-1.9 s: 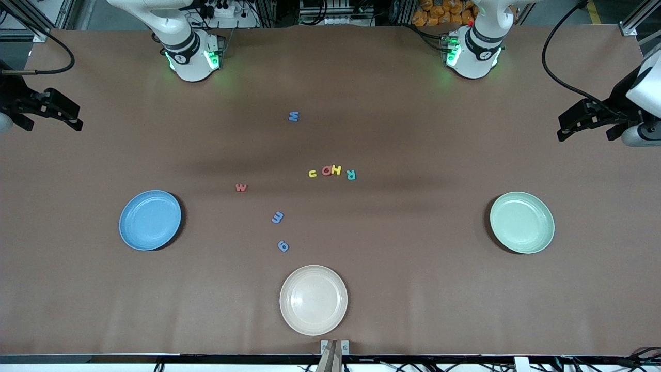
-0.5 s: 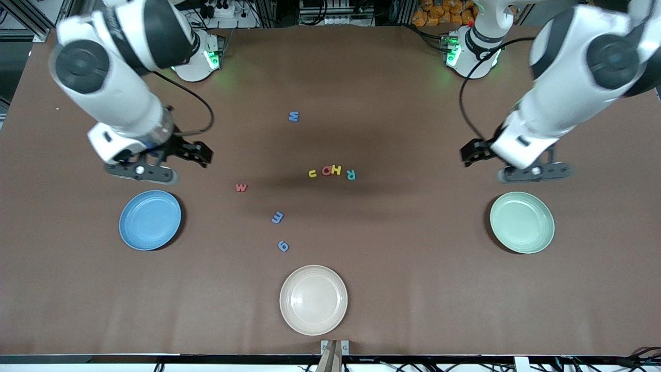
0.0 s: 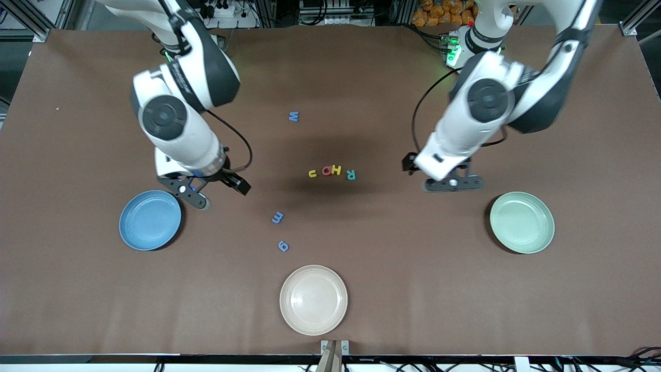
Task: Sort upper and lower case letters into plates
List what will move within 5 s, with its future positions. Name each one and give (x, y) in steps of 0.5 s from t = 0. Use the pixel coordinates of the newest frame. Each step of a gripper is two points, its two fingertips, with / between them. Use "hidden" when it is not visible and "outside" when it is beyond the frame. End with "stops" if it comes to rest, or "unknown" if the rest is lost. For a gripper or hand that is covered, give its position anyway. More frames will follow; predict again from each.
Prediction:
robot's left gripper: (411, 173)/(444, 171) (371, 180)/(400, 177) (351, 183)/(378, 181) (346, 181)/(371, 178) (346, 179)/(369, 177) (344, 178)/(365, 176) (350, 183)/(358, 182) (395, 213)/(404, 211) (466, 230)/(476, 229) (514, 227)/(524, 227) (522, 223)/(531, 223)
robot's right gripper: (216, 171)/(242, 189) (253, 153)/(268, 178) (267, 149)/(277, 175) (279, 153)/(285, 178) (282, 157)/(287, 182) (288, 163)/(292, 188) (291, 164)/(295, 190) (298, 162)/(302, 187) (313, 154)/(320, 178) stops

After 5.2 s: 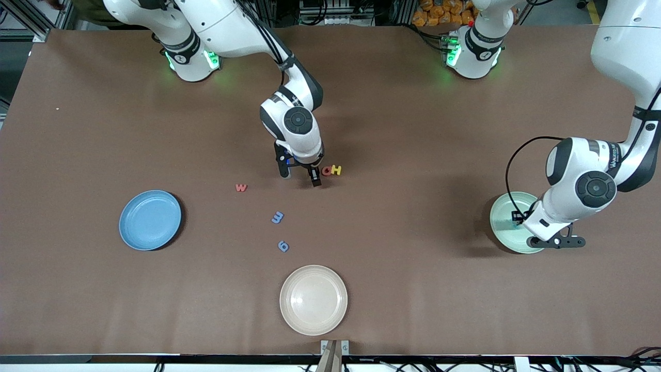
yellow letter u: hidden (312, 174) hidden (284, 195) hidden hidden hidden hidden hidden (158, 219) (158, 219)
robot's left gripper: (520, 223)/(535, 223) (494, 225)/(525, 225) (445, 218)/(476, 216) (402, 207)/(430, 196) (352, 192)/(371, 171) (335, 187)/(345, 163) (332, 183)/(335, 157) (327, 187)/(329, 162) (324, 188)/(325, 163) stops
robot's right gripper: (311, 161)/(316, 181) (315, 171)/(317, 177) (306, 179)/(308, 186) (274, 195)/(276, 202) (222, 206)/(224, 213) (165, 214)/(169, 221) (149, 210)/(160, 226) (166, 206)/(181, 228) (188, 194)/(200, 219) (219, 186)/(226, 211) (233, 181)/(237, 206)

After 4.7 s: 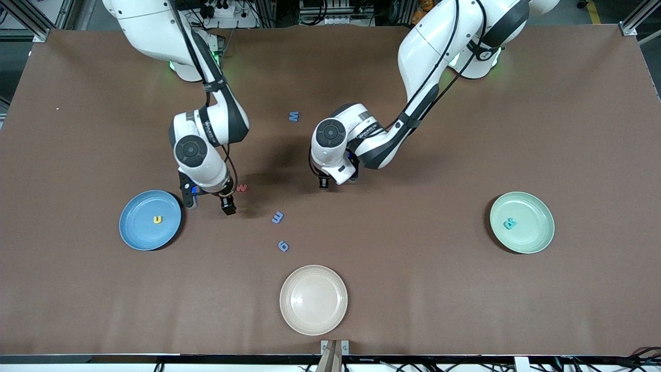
robot's left gripper: (322, 183)/(323, 165) (322, 183)/(323, 165) (325, 179)/(326, 162) (325, 175)/(326, 166) (327, 179)/(330, 169) (374, 202)/(378, 191) (440, 217)/(448, 209) (500, 206)/(510, 202) (524, 207)/(535, 205) (511, 212)/(539, 208) (467, 210)/(498, 210)
robot's right gripper: (227, 183)/(233, 208) (234, 180)/(237, 205) (240, 178)/(241, 202) (240, 177)/(241, 201) (242, 181)/(243, 200) (244, 189)/(245, 196) (241, 190)/(242, 197) (199, 204)/(201, 212) (143, 212)/(147, 219) (138, 215)/(147, 230) (182, 211)/(199, 231)

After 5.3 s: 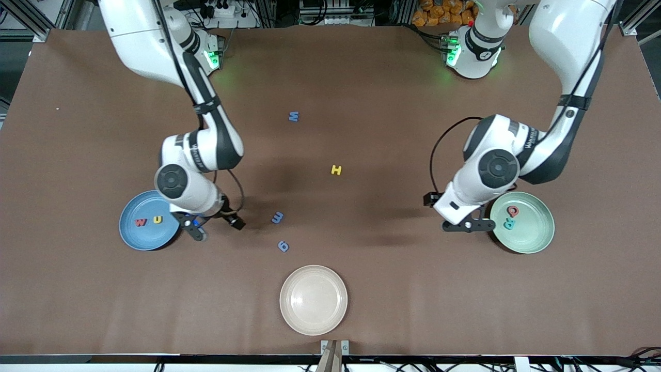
robot's left gripper: (433, 205)/(463, 204) (391, 195)/(421, 192) (358, 192)/(386, 190) (341, 182)/(368, 182) (325, 172)/(351, 175) (325, 168)/(348, 173) (327, 168)/(347, 172) (330, 168)/(345, 171) (333, 171)/(342, 172) (363, 193)/(373, 192) (430, 218)/(441, 216)
robot's right gripper: (222, 204)/(240, 223) (246, 216)/(266, 233) (248, 230)/(276, 236) (229, 245)/(259, 238) (220, 259)/(247, 243) (252, 267)/(277, 249) (257, 266)/(281, 248) (272, 259)/(294, 242) (275, 253)/(297, 236) stops

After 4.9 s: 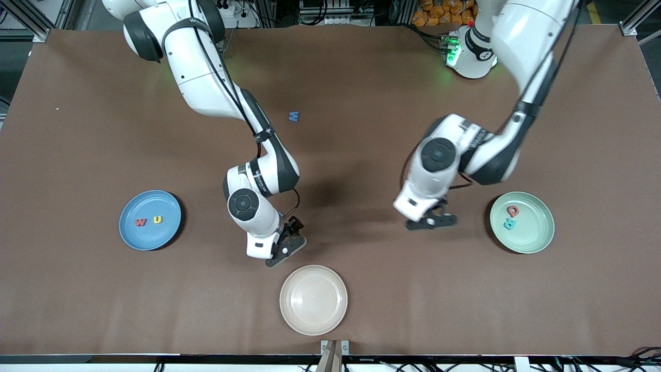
robot's left gripper: (411, 213)/(422, 212) (472, 226)/(483, 225) (511, 227)/(522, 226) (506, 215)/(519, 214) (481, 216)/(511, 214) (393, 194)/(422, 191) (328, 158)/(357, 158) (283, 127)/(310, 129) (279, 121)/(303, 122) stops
robot's right gripper: (274, 250)/(297, 234) (271, 252)/(294, 236) (275, 252)/(291, 240) (279, 251)/(286, 246) (264, 246)/(272, 243) (200, 234)/(208, 233) (155, 217)/(164, 216) (150, 218)/(178, 215) (173, 219)/(201, 217) (186, 217)/(214, 215) (223, 205)/(250, 211)

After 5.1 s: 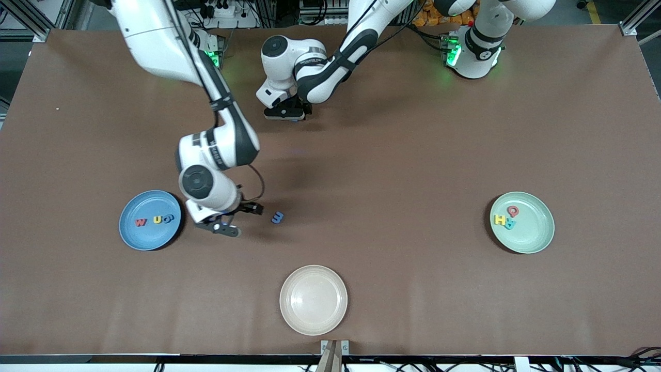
blue uppercase M: (293, 116) (293, 116) (295, 115) (317, 110) (354, 120) (424, 150) (493, 179) (516, 200) (519, 216) hidden hidden
robot's left gripper: (279, 117)/(303, 117) (287, 117)/(298, 117) (290, 116)/(299, 116) (314, 110)/(323, 109) (332, 115)/(342, 114) (393, 156)/(404, 154) (488, 185)/(500, 185) (521, 195)/(532, 196) (522, 213)/(535, 215) (504, 221)/(534, 222) (492, 210)/(529, 210)
robot's right gripper: (228, 204)/(255, 211) (258, 200)/(280, 212) (272, 202)/(293, 218) (269, 205)/(289, 221) (269, 206)/(289, 221) (270, 213)/(290, 228) (270, 213)/(290, 228) (277, 219)/(285, 225) (274, 222)/(280, 227) (233, 235)/(240, 238) (176, 244)/(184, 246)

